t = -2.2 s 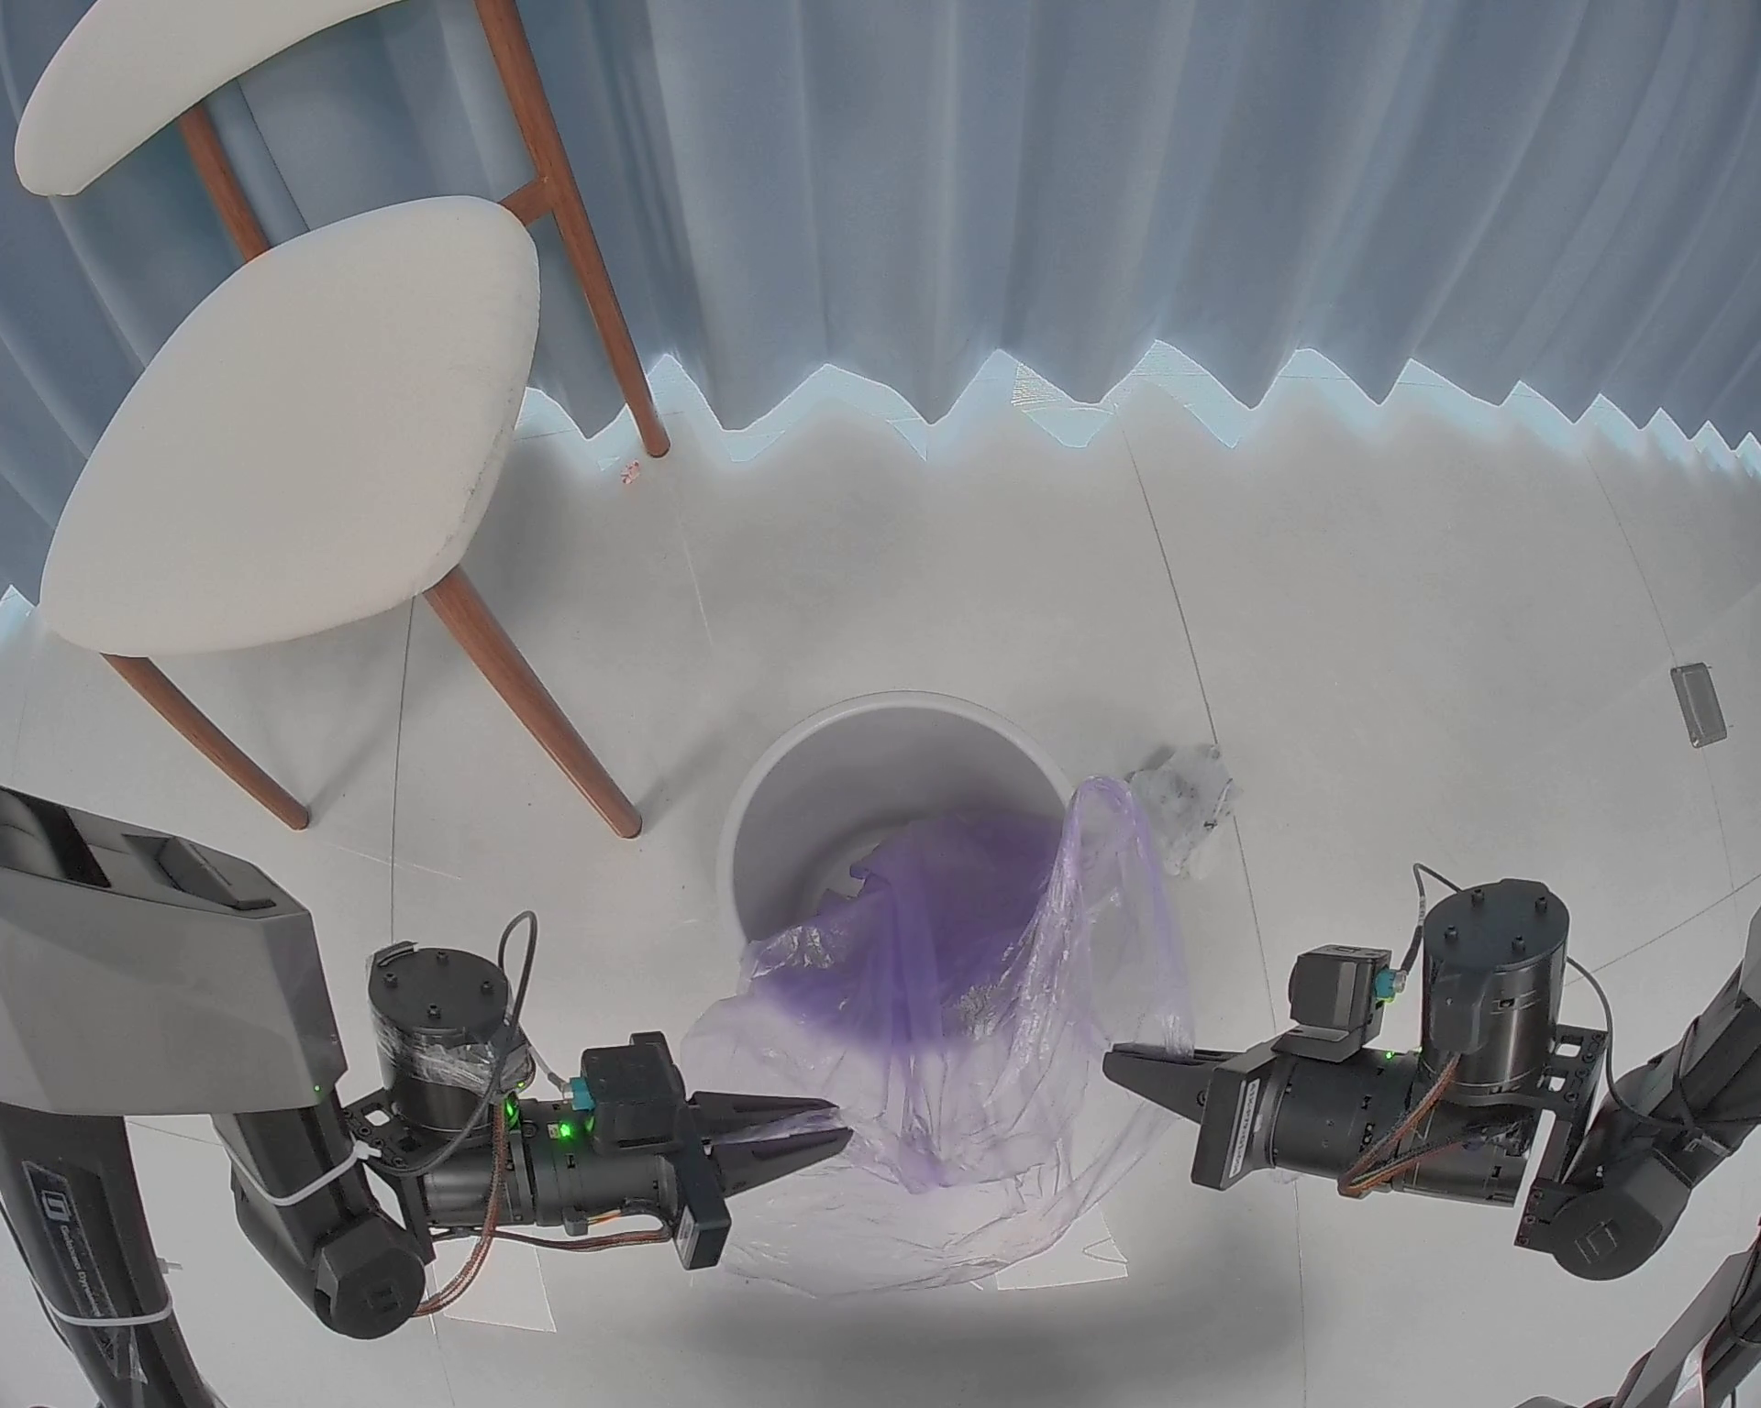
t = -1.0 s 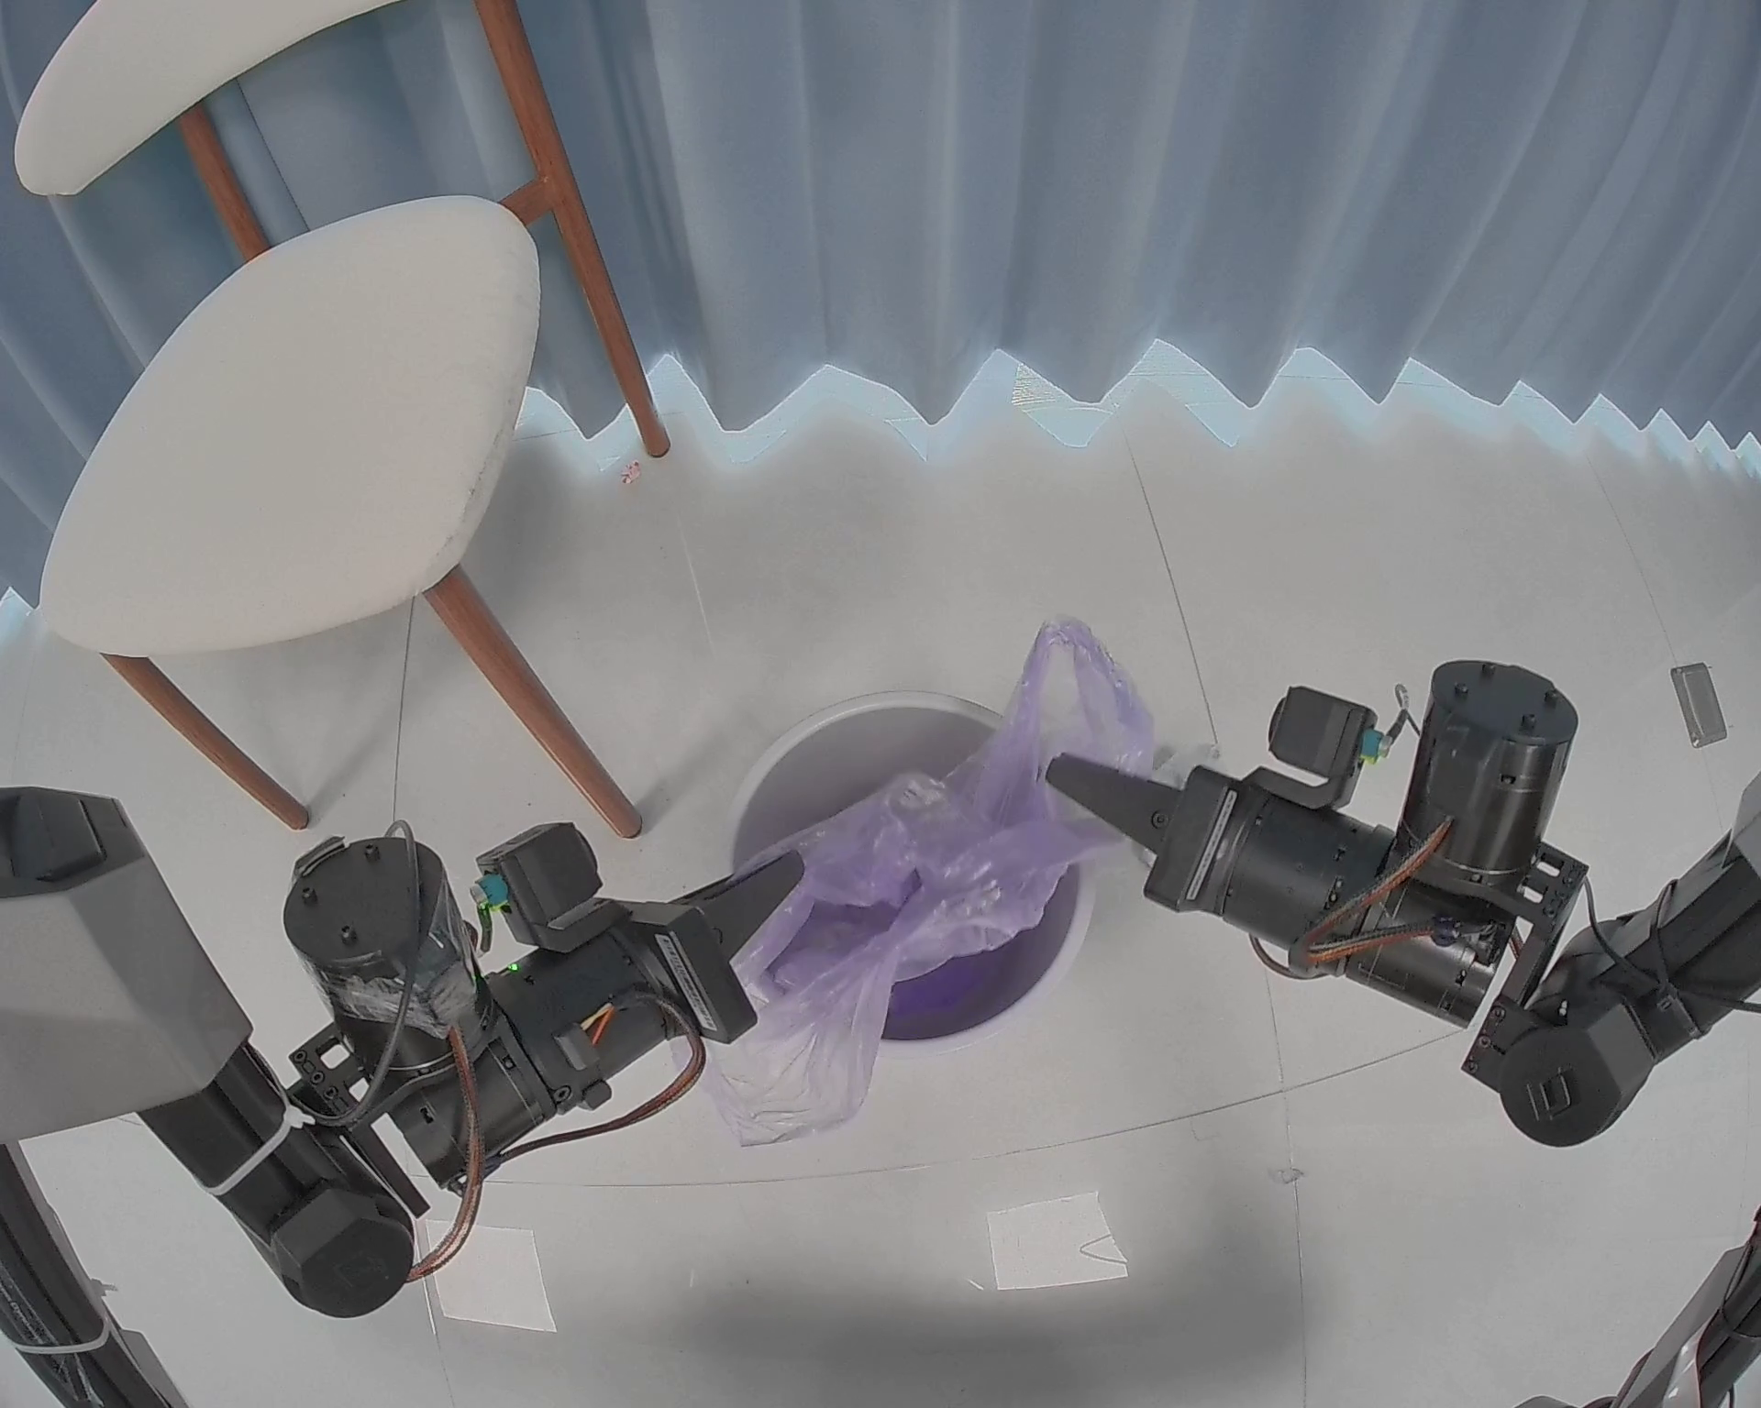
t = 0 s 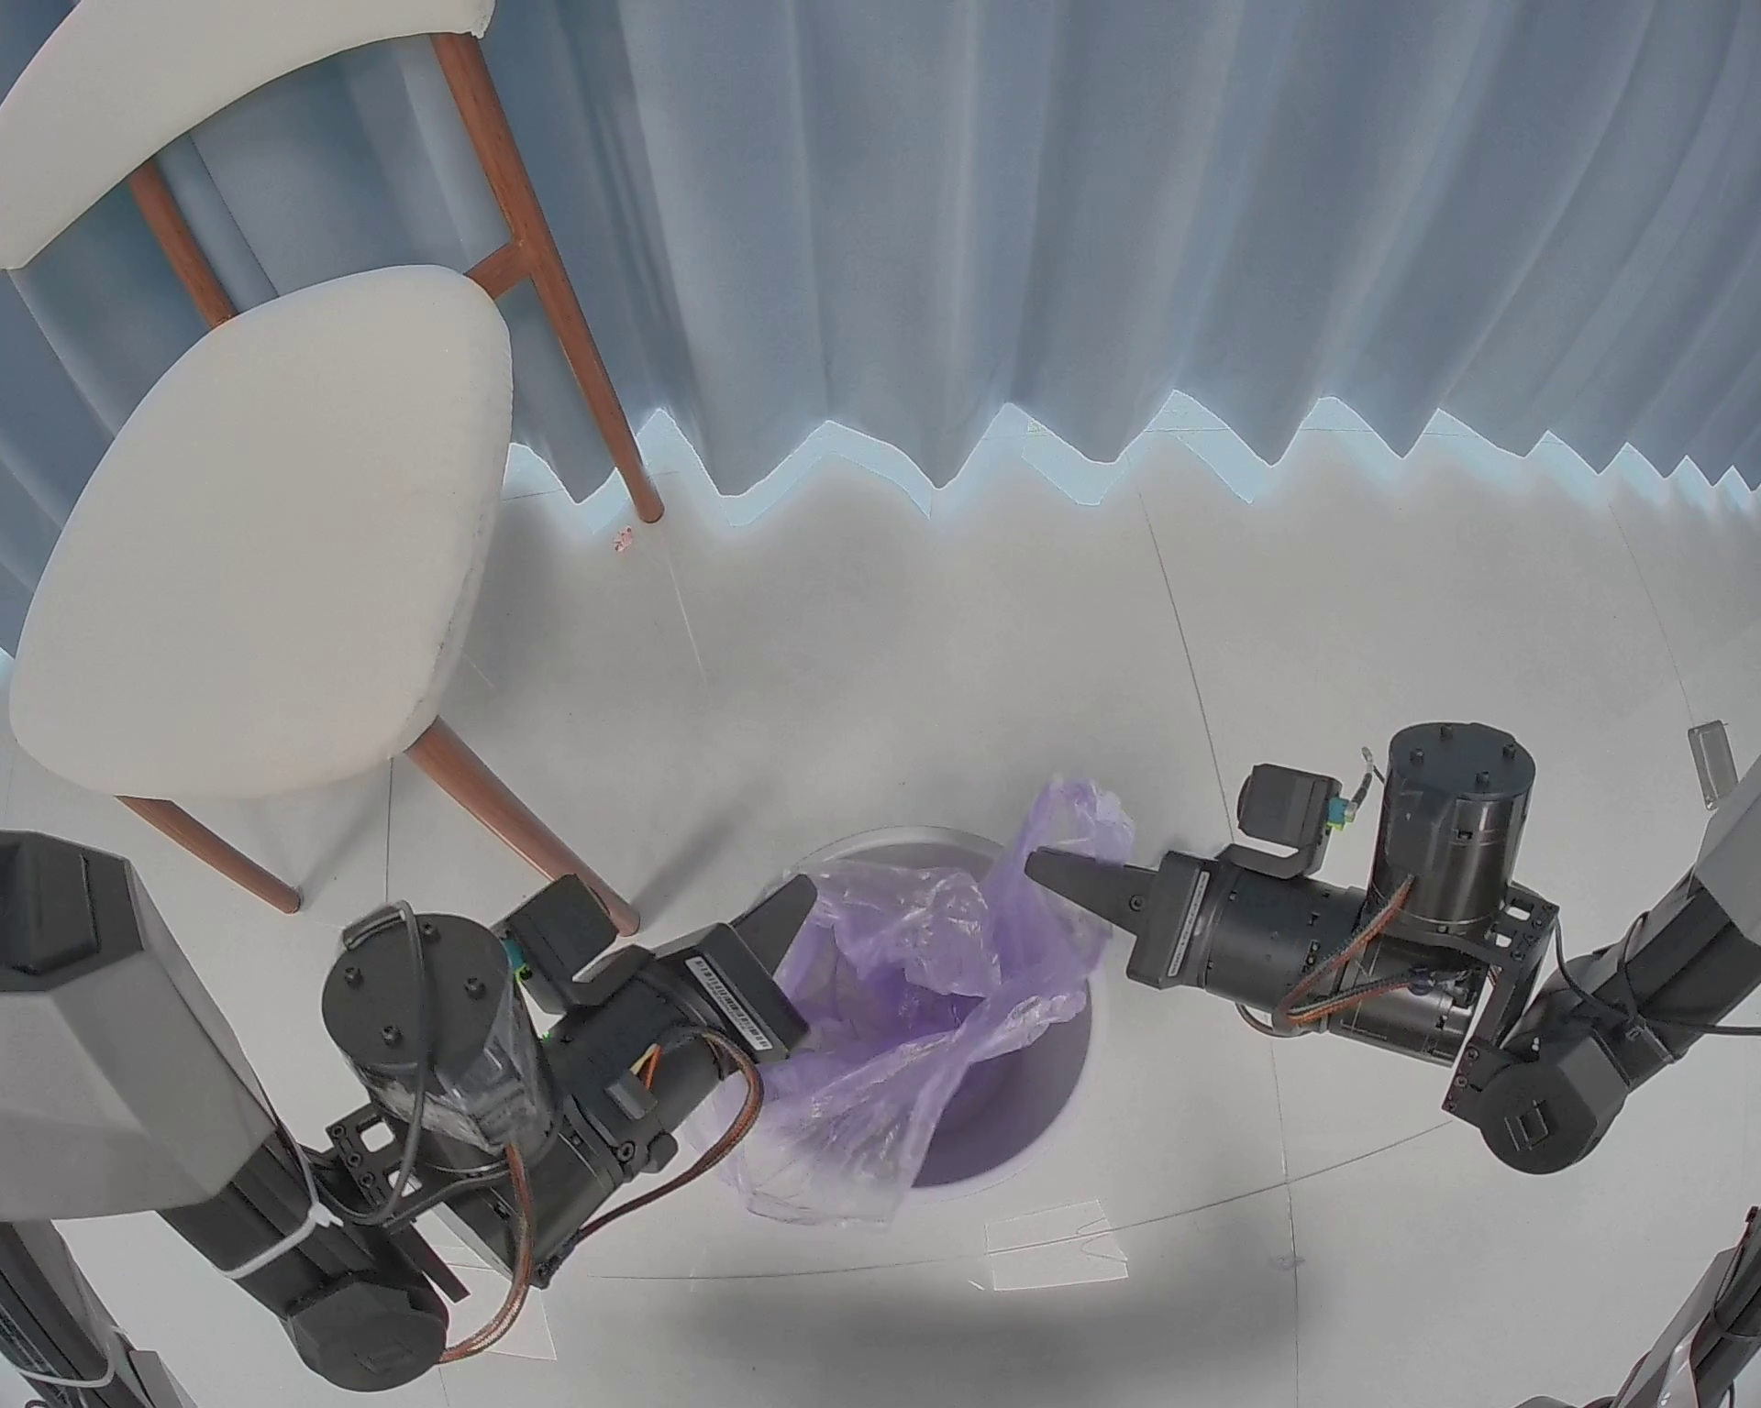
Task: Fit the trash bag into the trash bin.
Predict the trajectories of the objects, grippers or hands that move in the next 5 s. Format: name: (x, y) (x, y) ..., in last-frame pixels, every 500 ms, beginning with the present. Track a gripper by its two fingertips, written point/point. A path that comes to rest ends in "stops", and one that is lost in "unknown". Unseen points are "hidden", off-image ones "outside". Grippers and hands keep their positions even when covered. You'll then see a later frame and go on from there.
purple plastic trash bag: (922, 995) (890, 1027) (899, 1072) (920, 1094) (938, 1092) (944, 1108) (938, 1089) (944, 1061) (887, 903) (868, 837) (886, 872)
robot's left gripper: (799, 893)/(805, 891) (763, 1043)/(768, 1039) (679, 1112)/(811, 1121) (692, 1088)/(796, 1216) (801, 1005)/(901, 1160) (834, 1036)/(911, 1206) (793, 1070)/(854, 1210) (797, 1015)/(803, 1018) (679, 878)/(683, 875) (723, 844)/(728, 841) (736, 893)/(741, 890)
robot's right gripper: (1039, 871)/(1044, 872) (942, 827)/(947, 827) (1002, 959)/(1007, 958) (1041, 1013)/(1045, 1011) (1049, 1035)/(1054, 1033) (1065, 1041)/(1070, 1039) (1069, 1045)/(1074, 1043) (1074, 1014)/(1079, 1012) (1048, 704)/(1053, 706) (1105, 637)/(1109, 640) (1124, 770)/(1128, 772)

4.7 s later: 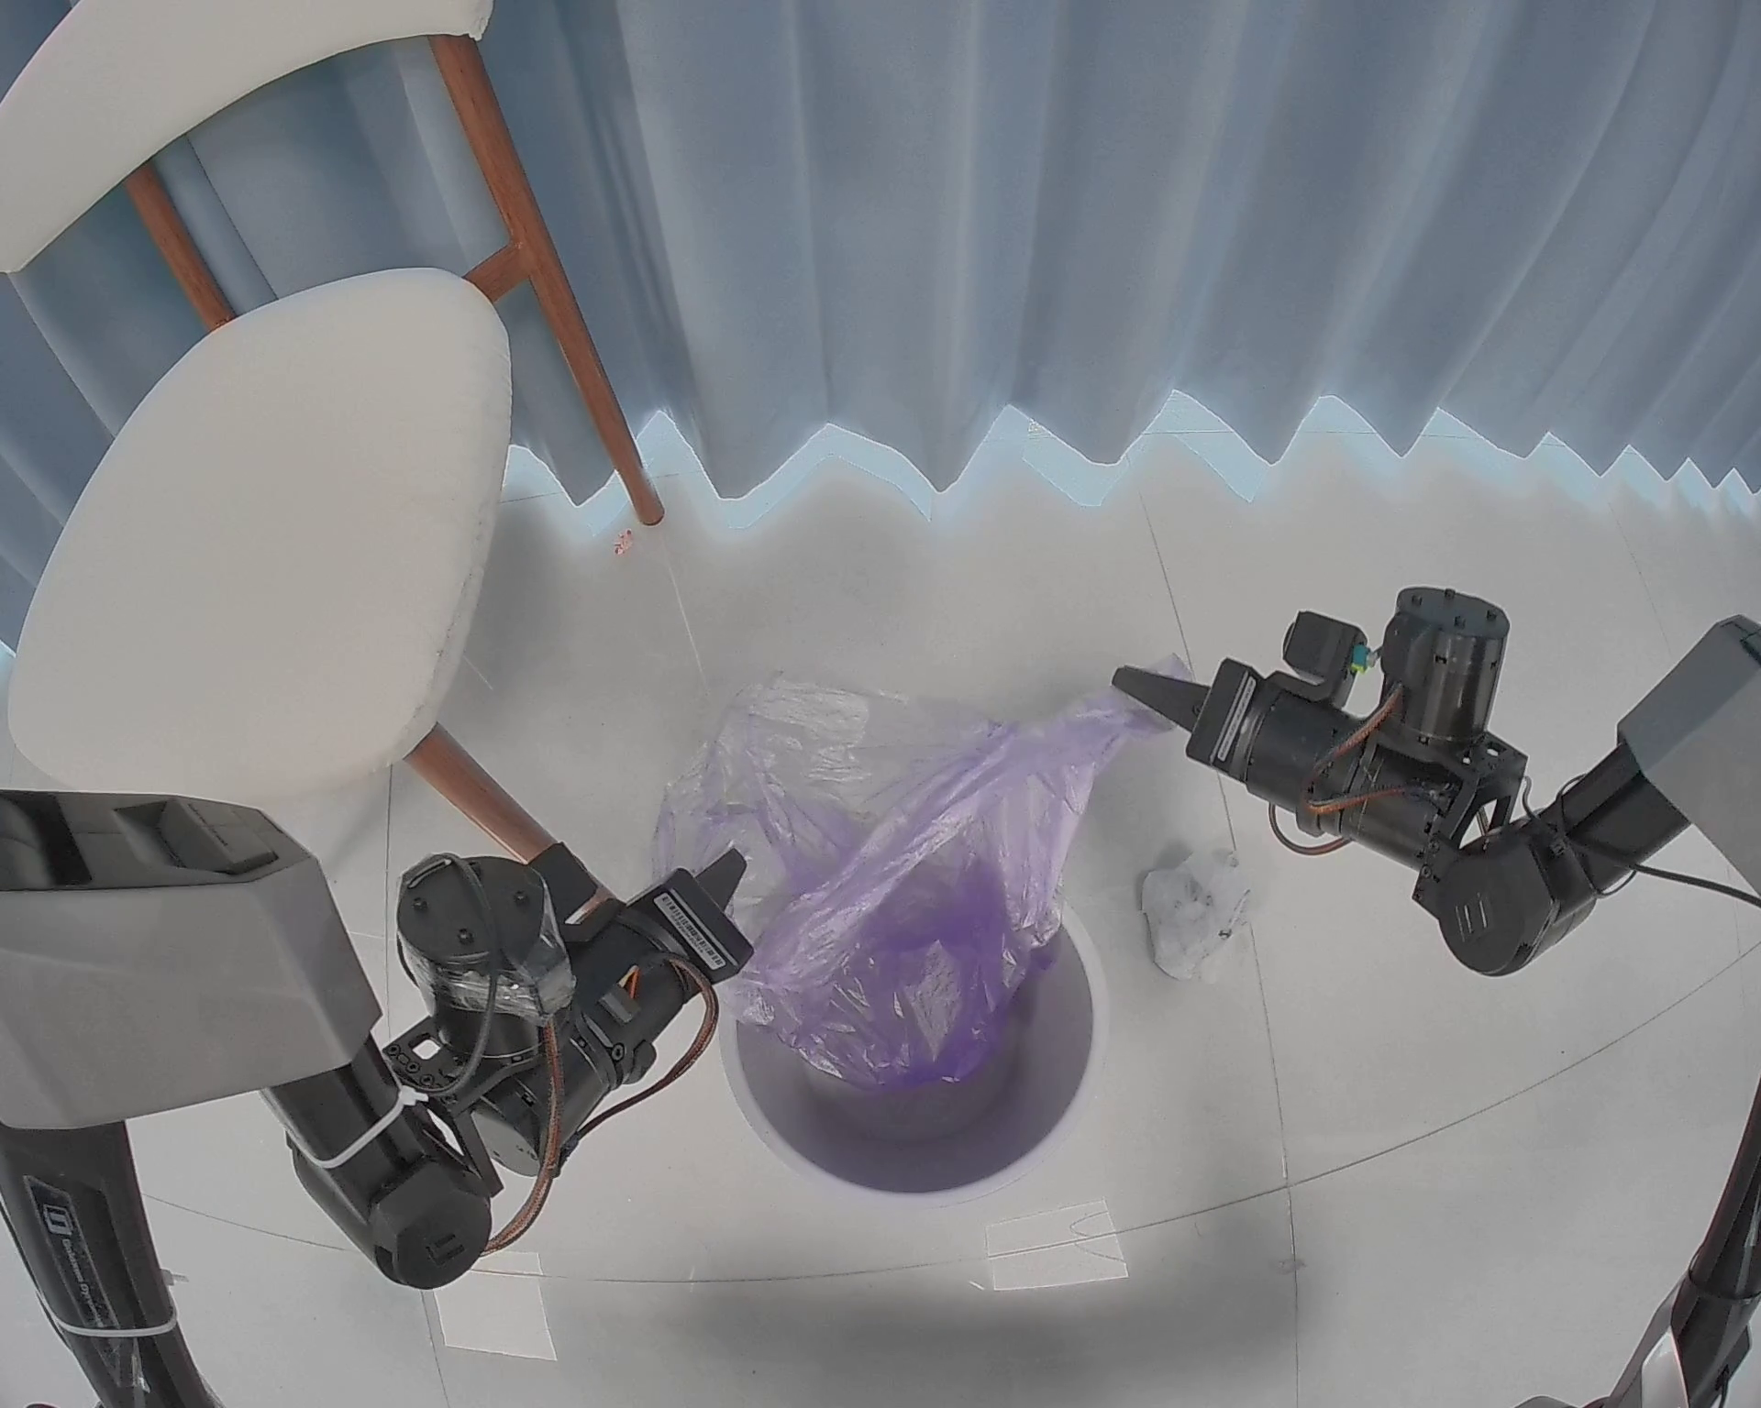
purple plastic trash bag: (883, 866) (888, 875) (887, 868) (886, 926) (891, 973) (898, 990) (895, 973) (889, 941) (897, 855) (889, 830) (900, 830)
round grey trash bin: (908, 1015) (908, 1015) (908, 1015) (908, 1015) (908, 1015) (908, 1015) (908, 1015) (908, 1004) (908, 883) (905, 842) (905, 842)
robot's left gripper: (732, 866)/(738, 863) (721, 900)/(726, 897) (699, 826)/(704, 822) (660, 954)/(665, 952) (663, 1022)/(668, 1021) (679, 1061)/(685, 1060) (682, 1031)/(688, 1030) (686, 976)/(691, 974) (695, 952)/(700, 950) (700, 958)/(705, 956) (709, 965)/(714, 963)
robot's right gripper: (1124, 688)/(1128, 691) (1127, 821)/(1131, 822) (1139, 789)/(1143, 791) (1153, 898)/(1157, 898) (1177, 954)/(1181, 954) (1188, 1006)/(1193, 1006) (1174, 1028)/(1179, 1028) (1173, 982)/(1177, 983) (1177, 843)/(1181, 845) (1139, 883)/(1179, 901) (1066, 936)/(1125, 969)

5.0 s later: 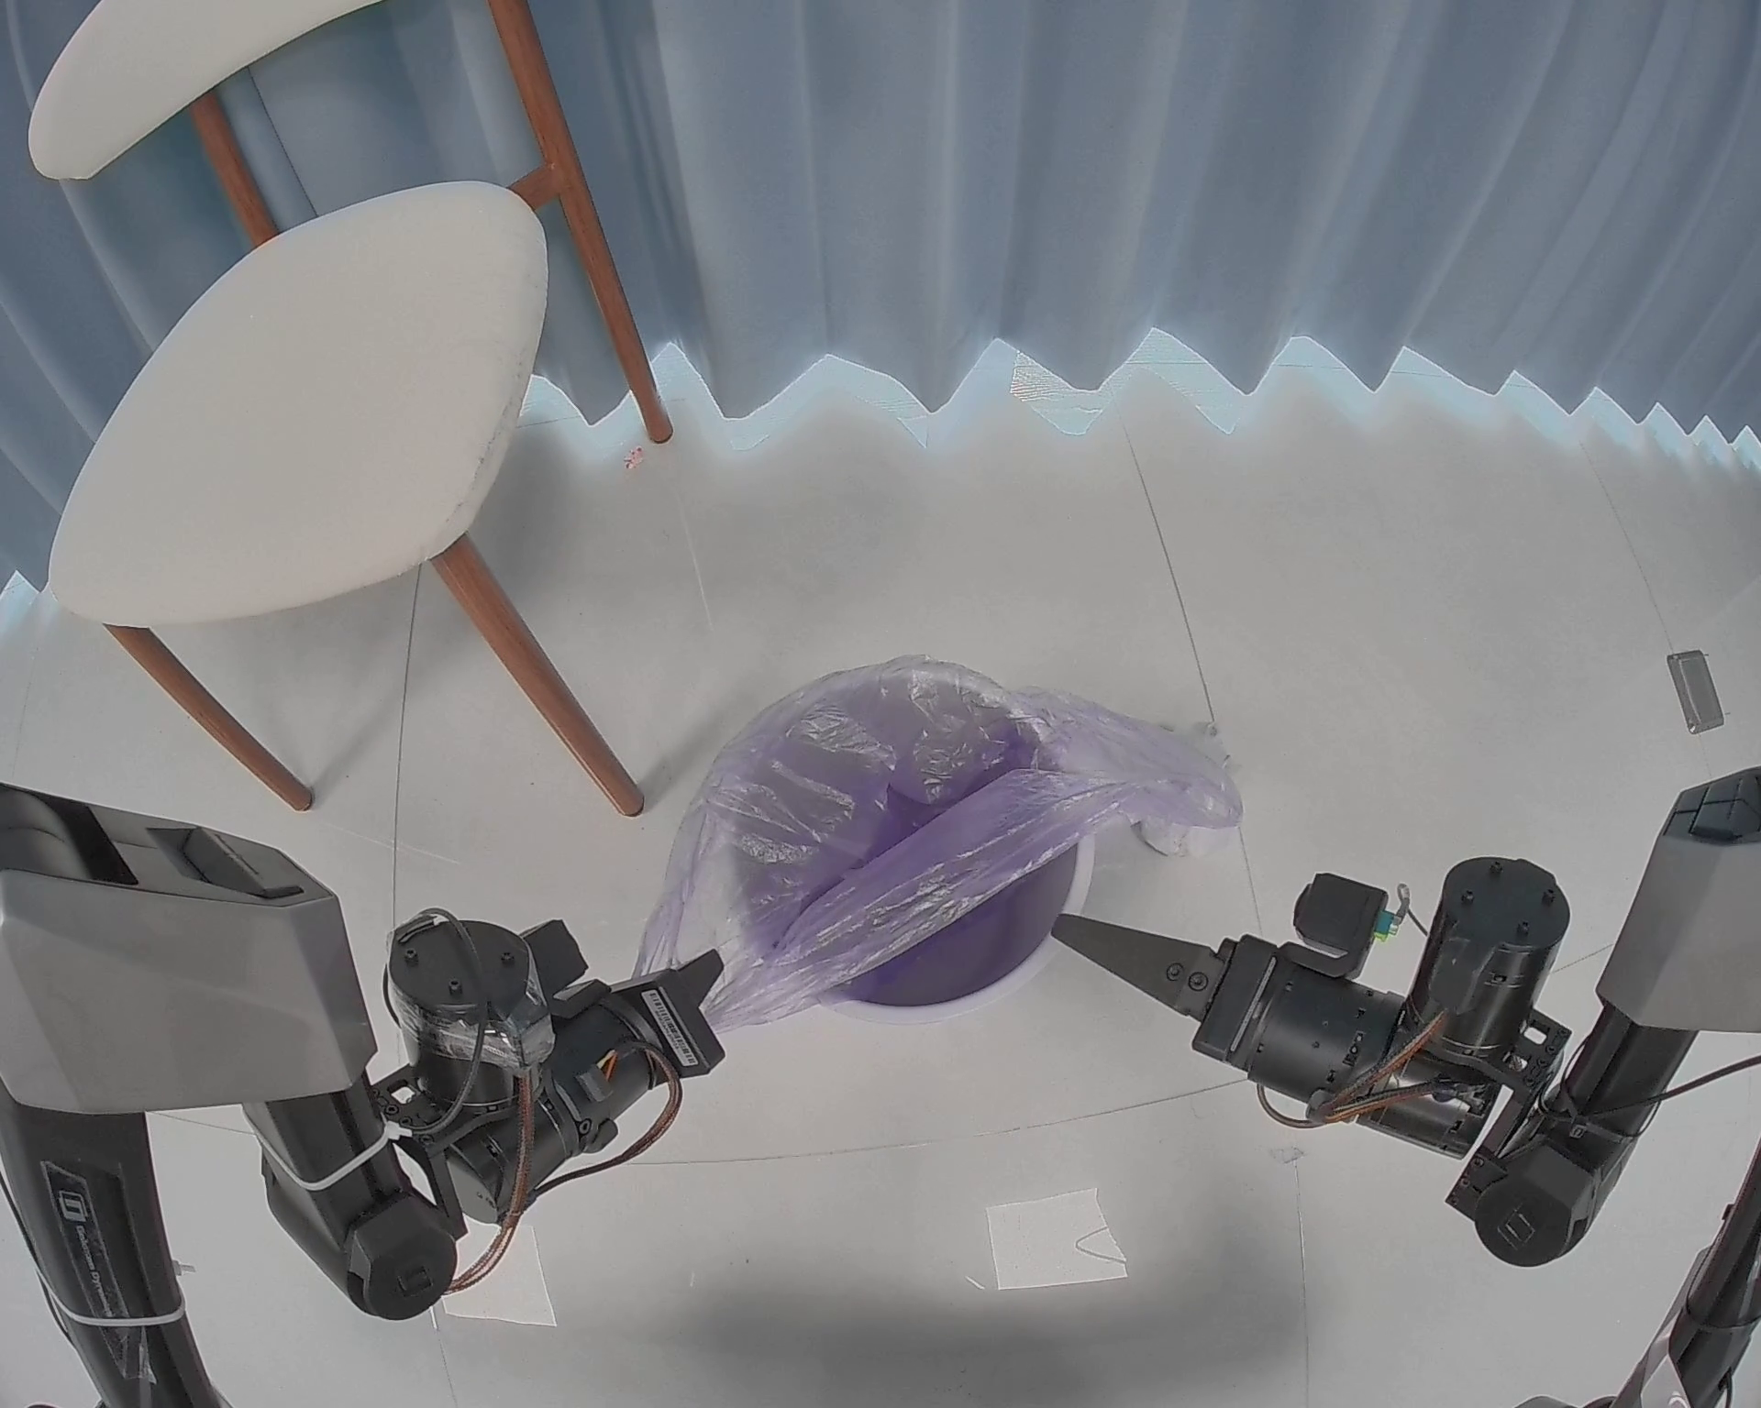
purple plastic trash bag: (900, 830) (903, 833) (910, 854) (917, 875) (925, 896) (932, 882) stops
robot's left gripper: (709, 965)/(714, 963) (722, 981)/(727, 980) (722, 991)/(728, 990) (718, 1049)/(723, 1048) (723, 1069)/(729, 1069) (734, 1039)/(740, 1038) (689, 1051)/(761, 1038) (654, 974)/(784, 963) (655, 836)/(777, 833) (727, 844)/(742, 844) (679, 829)/(684, 828)
robot's right gripper: (1066, 936)/(1125, 969) (1026, 859)/(1073, 926) (1047, 903)/(1050, 906) (1063, 1024)/(1066, 1027) (1064, 1097)/(1068, 1099) (1100, 1034)/(1105, 1036) (1080, 1032)/(1130, 1055) (1077, 1089)/(1152, 1119) stops

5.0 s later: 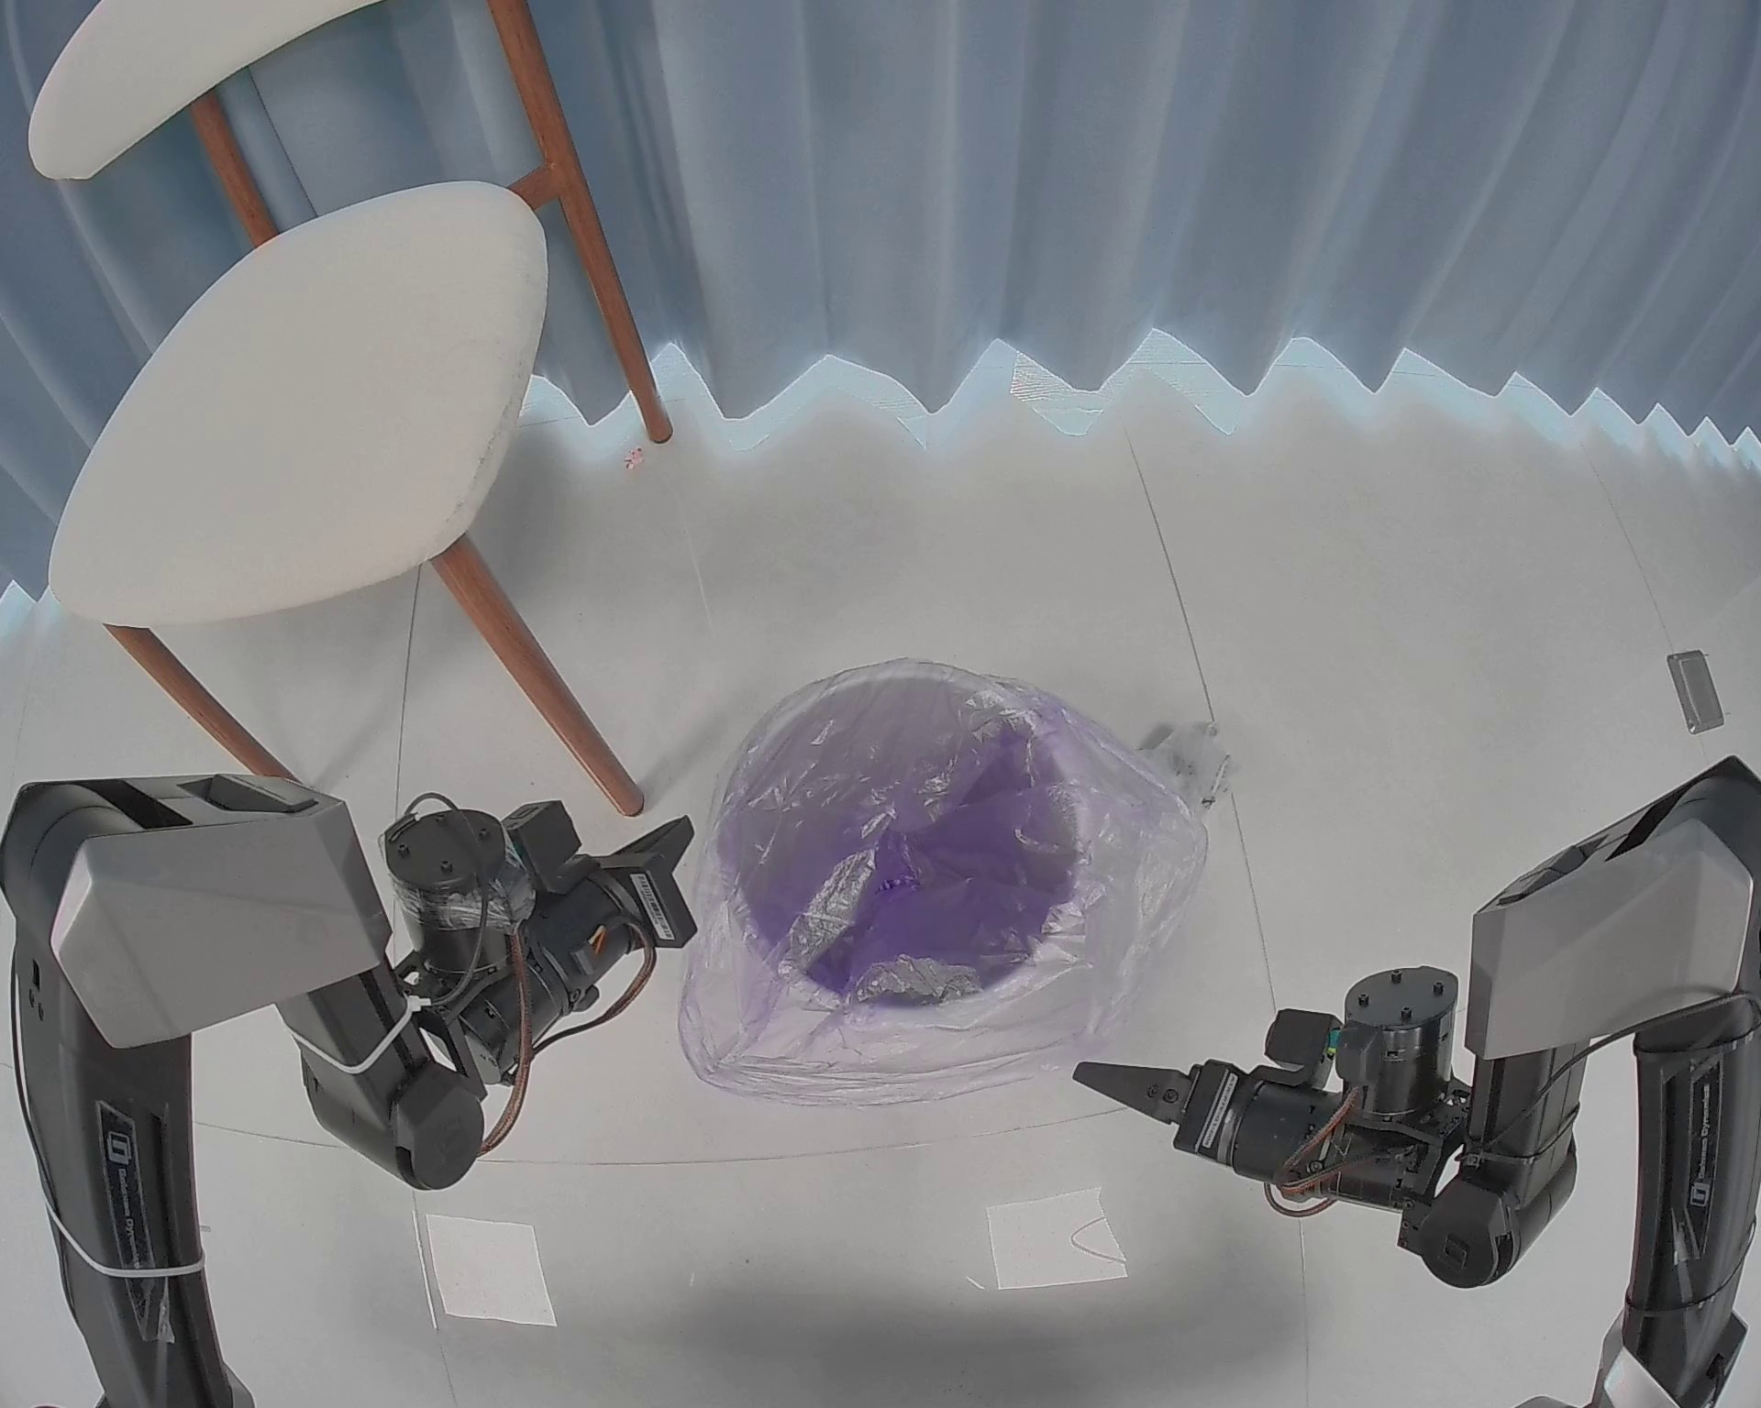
robot's left gripper: (679, 829)/(684, 828) (663, 841)/(689, 839) (662, 852)/(755, 849) (675, 841)/(680, 840) (675, 840)/(680, 839) (660, 850)/(766, 841) (670, 864)/(769, 857) (693, 828)/(699, 828) (696, 729)/(702, 728) (683, 757)/(688, 755) (667, 776)/(670, 772)

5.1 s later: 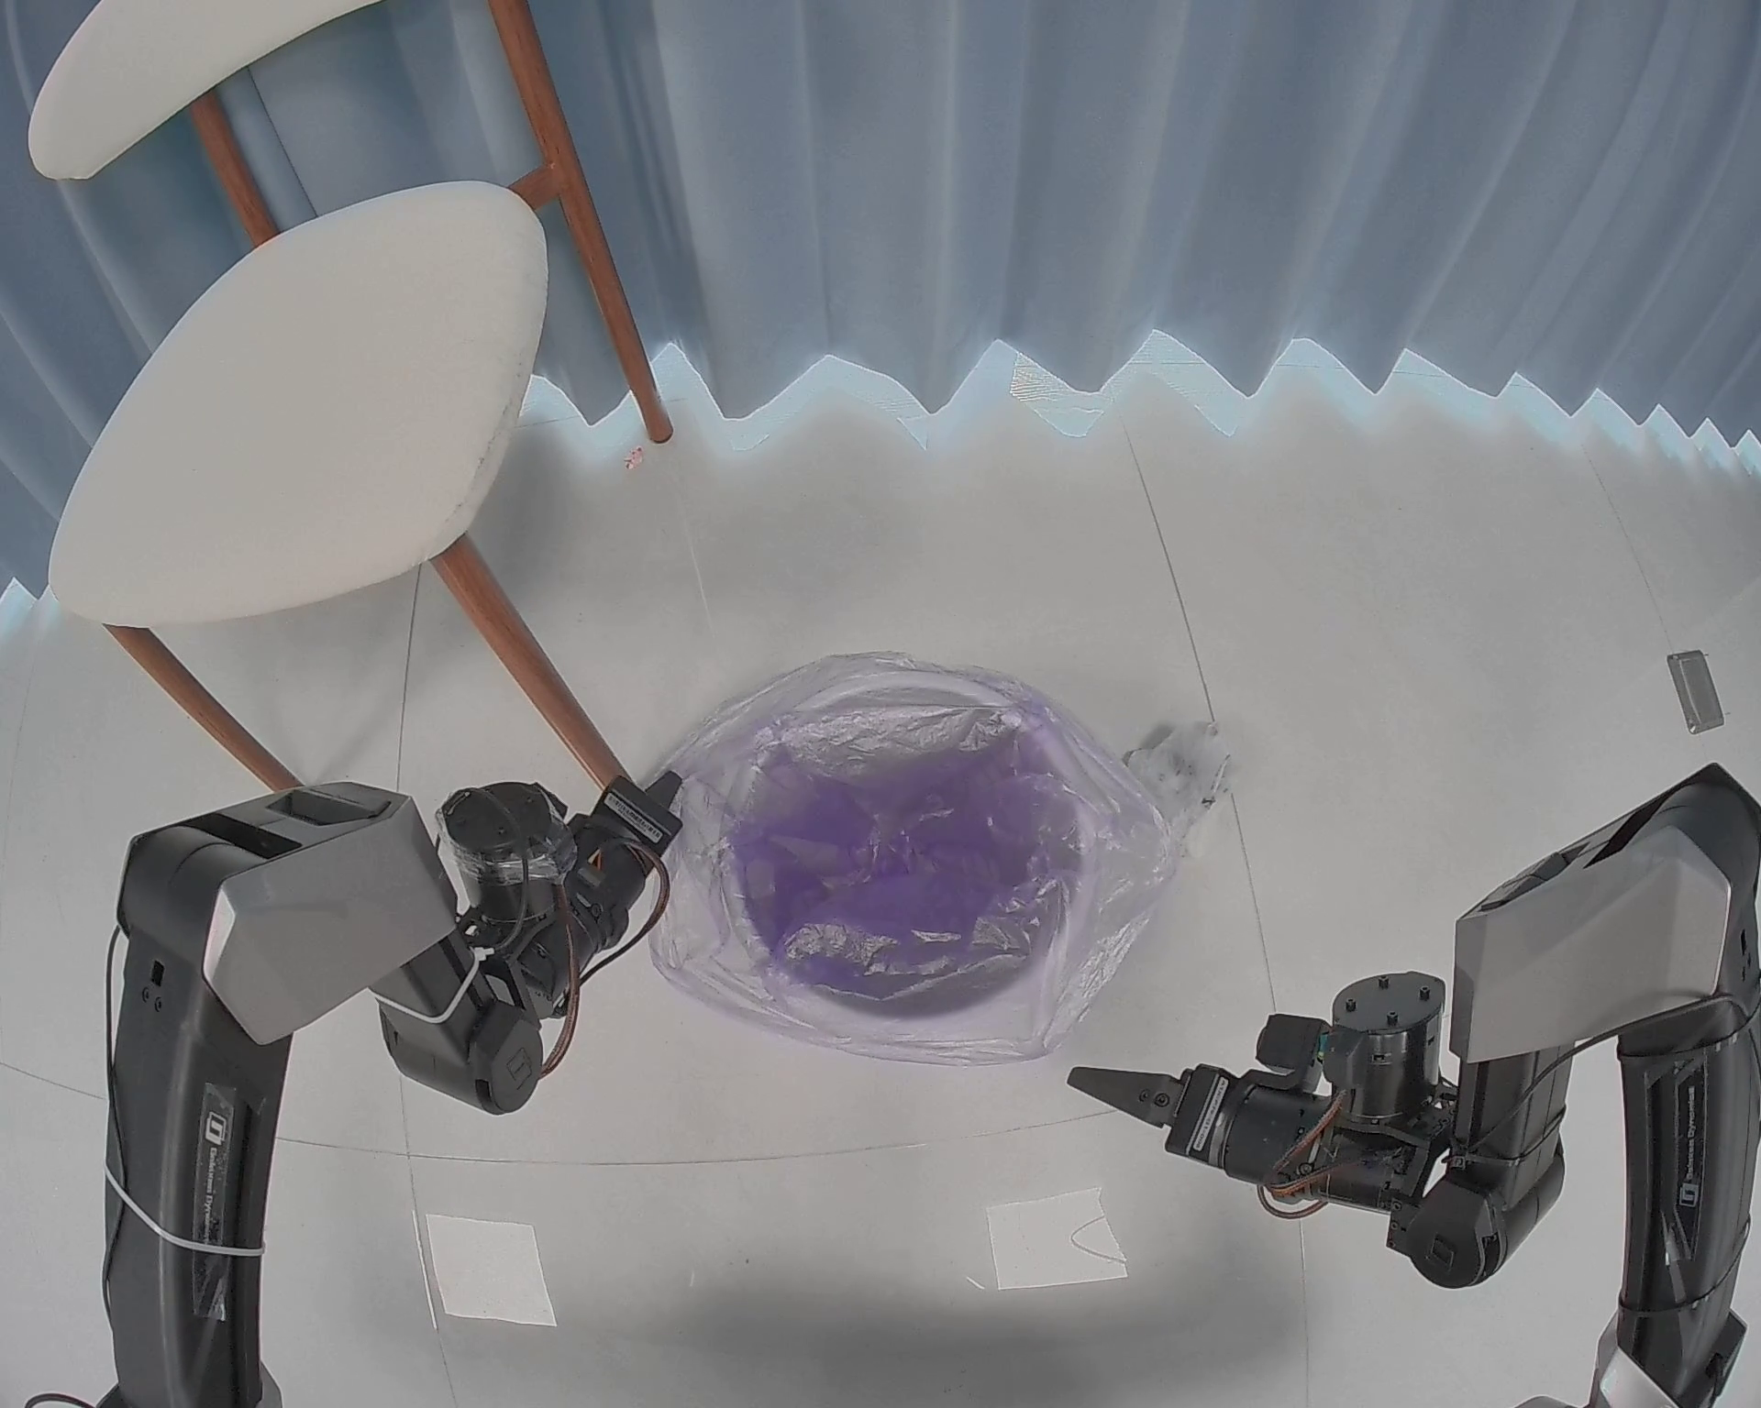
purple plastic trash bag: (911, 855) (916, 853) (916, 853) (916, 853) (916, 853) (916, 853) (906, 861) (892, 864) (871, 855) (847, 841) (828, 830)
round grey trash bin: (908, 850) (908, 850) (908, 850) (908, 850) (908, 850) (908, 850) (905, 865) (894, 870) (871, 855) (846, 834) (826, 817)
robot's left gripper: (671, 785)/(674, 781) (684, 827)/(706, 791) (616, 789)/(663, 698) (651, 926)/(761, 873) (718, 949)/(833, 884) (753, 945)/(857, 889) (768, 876)/(787, 873) (732, 787)/(750, 793) (689, 745)/(802, 782) (622, 793)/(758, 845) (564, 855)/(672, 807)

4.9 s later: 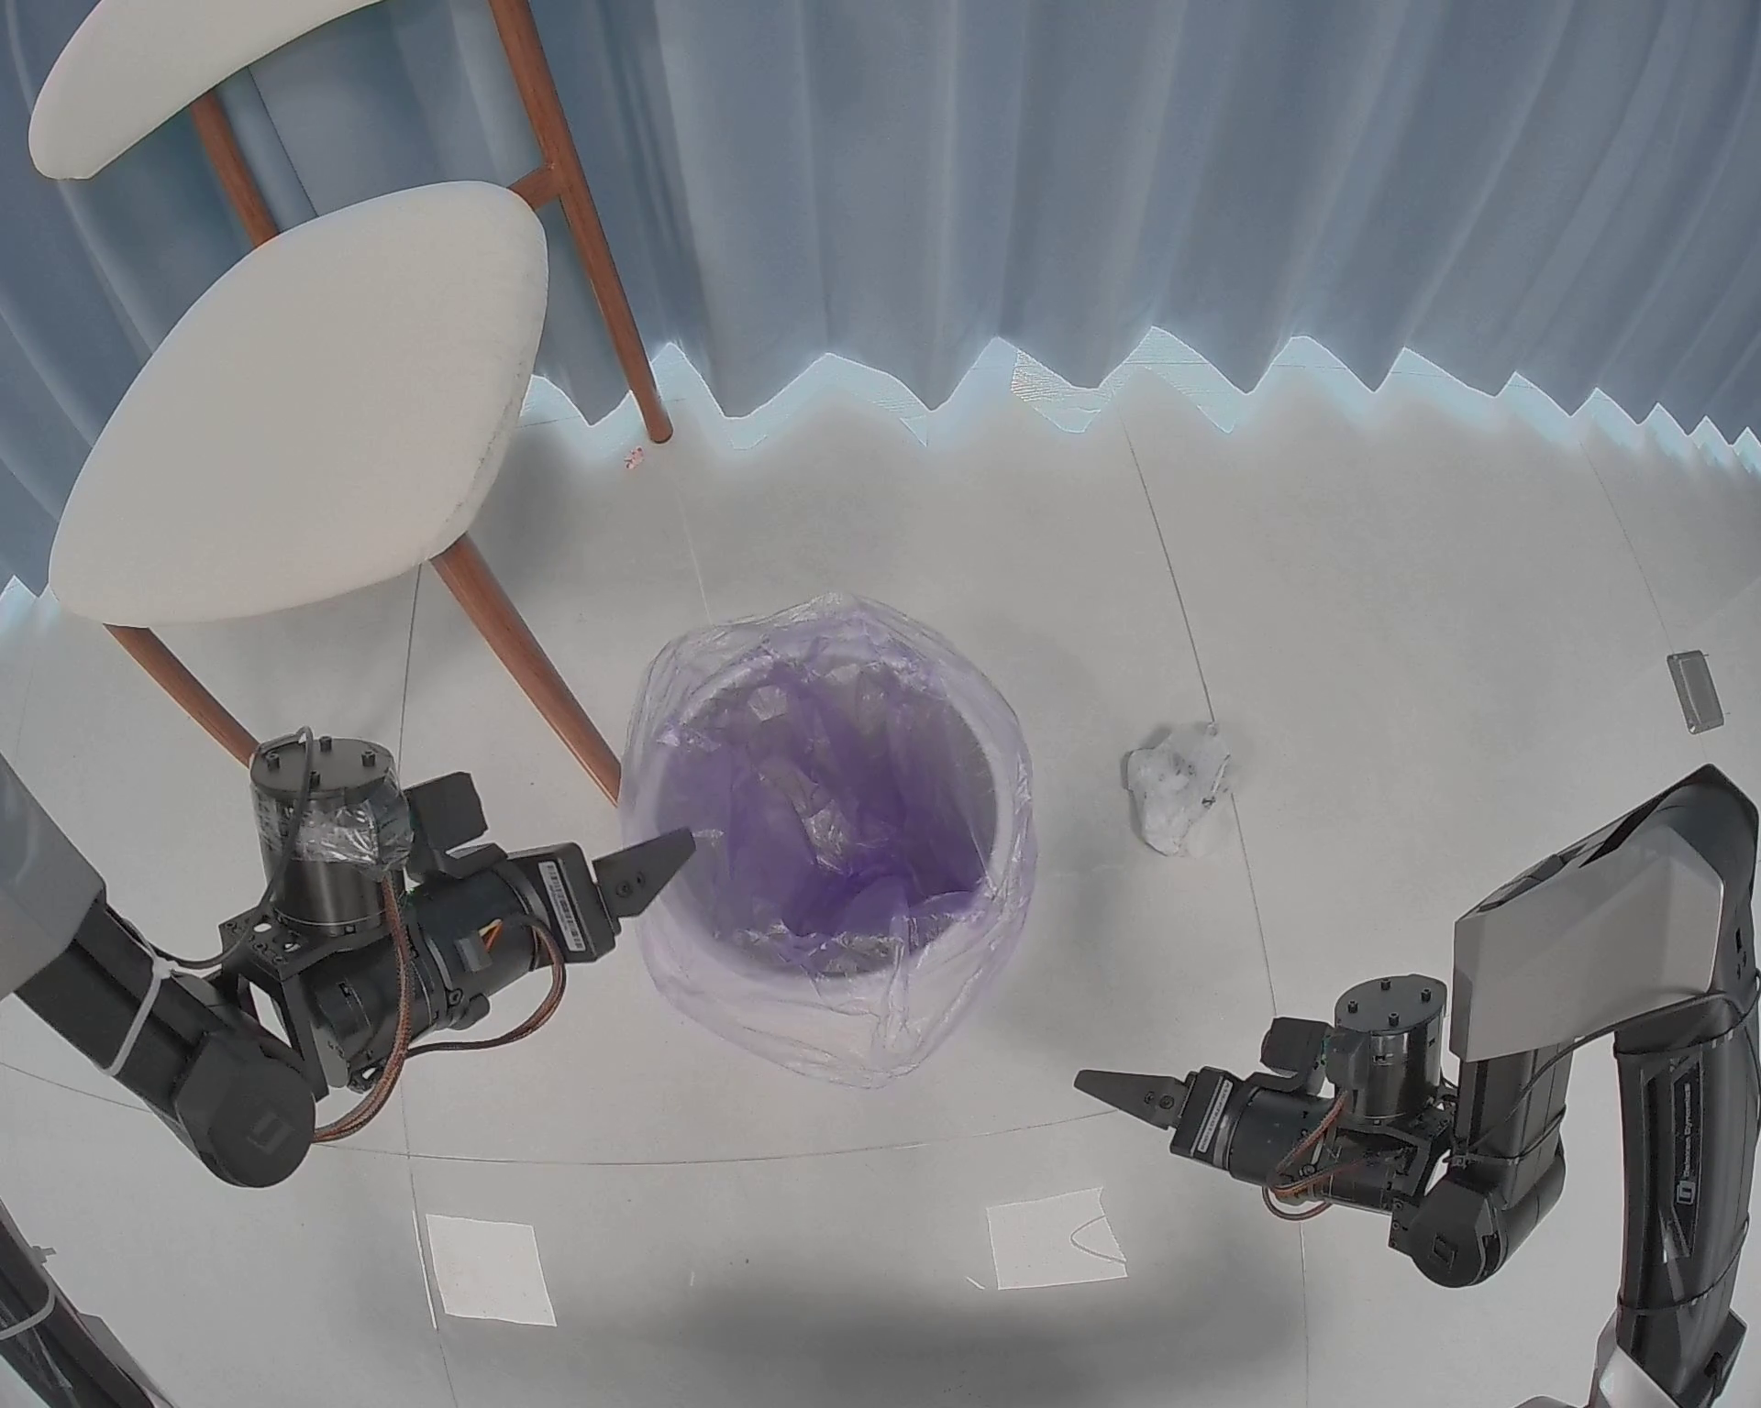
purple plastic trash bag: (828, 830) (828, 830) (828, 830) (828, 830) (828, 830) (828, 830) (828, 830) (828, 830) (823, 832) (785, 837) (712, 847)
round grey trash bin: (826, 817) (826, 817) (826, 817) (826, 817) (826, 817) (826, 817) (826, 817) (826, 817) (820, 818) (781, 824) (706, 835)
robot's left gripper: (560, 861)/(684, 841) (572, 922)/(658, 872) (535, 939)/(615, 890) (559, 943)/(637, 897) (575, 958)/(650, 913) (574, 966)/(648, 922) (539, 879)/(615, 824) (481, 639)/(548, 556) (518, 660)/(577, 581) (461, 619)/(516, 541) (452, 591)/(526, 535)
robot's right gripper: (1086, 1089)/(1160, 1120) (1082, 1092)/(1157, 1121) (1080, 1093)/(1156, 1122) (1081, 1094)/(1157, 1123) (1080, 1095)/(1156, 1124) (1081, 1095)/(1157, 1123) (1082, 1094)/(1158, 1123) (1106, 1005)/(1172, 1045) (1130, 914)/(1185, 958) (1058, 930)/(1120, 964) (944, 984)/(1024, 998)

